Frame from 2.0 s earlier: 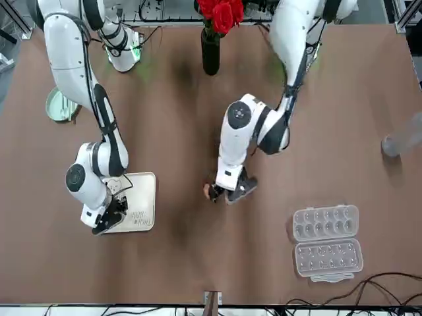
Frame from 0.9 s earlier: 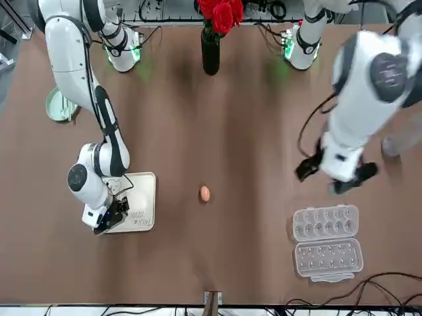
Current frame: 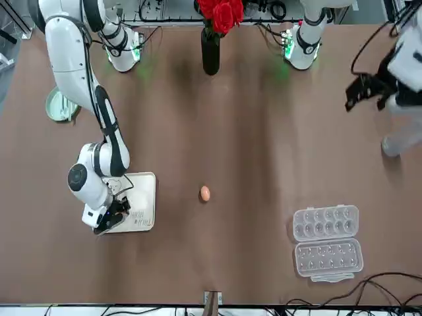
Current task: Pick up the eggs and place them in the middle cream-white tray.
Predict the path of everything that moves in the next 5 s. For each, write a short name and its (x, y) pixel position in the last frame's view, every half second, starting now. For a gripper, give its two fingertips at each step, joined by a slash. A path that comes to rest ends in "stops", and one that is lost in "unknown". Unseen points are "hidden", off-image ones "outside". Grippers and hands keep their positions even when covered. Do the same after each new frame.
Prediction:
left gripper: (122, 217)/(124, 205) (123, 217)/(126, 202) (123, 217)/(126, 202) (128, 217)/(131, 201) (133, 217)/(137, 200) (153, 210)/(156, 193) (184, 198)/(187, 182) (199, 195)/(202, 181) (208, 194)/(210, 182) (208, 197)/(210, 184) (208, 197)/(208, 186)
right gripper: (390, 111)/(373, 92) (374, 117)/(361, 97) (377, 118)/(363, 99) (374, 116)/(362, 98) (372, 114)/(360, 97) (373, 113)/(361, 96) (375, 114)/(363, 97) (375, 116)/(363, 98) stops

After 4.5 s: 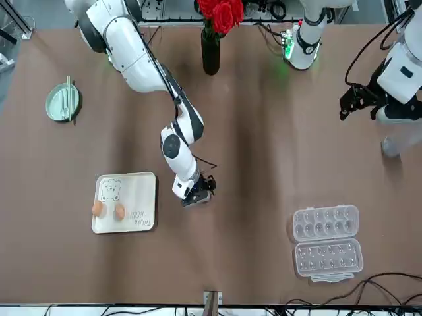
brown egg: (205, 194) hidden hidden (187, 200) (154, 209) (142, 207) (137, 207) stops
left gripper: (208, 197)/(210, 184) (208, 197)/(208, 186) (207, 197)/(206, 188) (190, 206)/(190, 194) (158, 217)/(157, 203) (146, 213)/(145, 201) (138, 215)/(140, 202) (137, 216)/(139, 204) (139, 215)/(140, 203) stops

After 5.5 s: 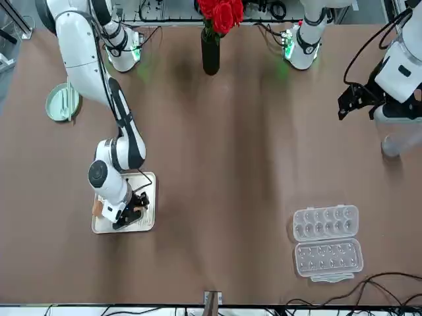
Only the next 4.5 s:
left gripper: (140, 214)/(143, 201) (140, 214)/(145, 199) (141, 213)/(146, 198) (138, 214)/(143, 196) (95, 210)/(104, 187) outside outside outside outside outside

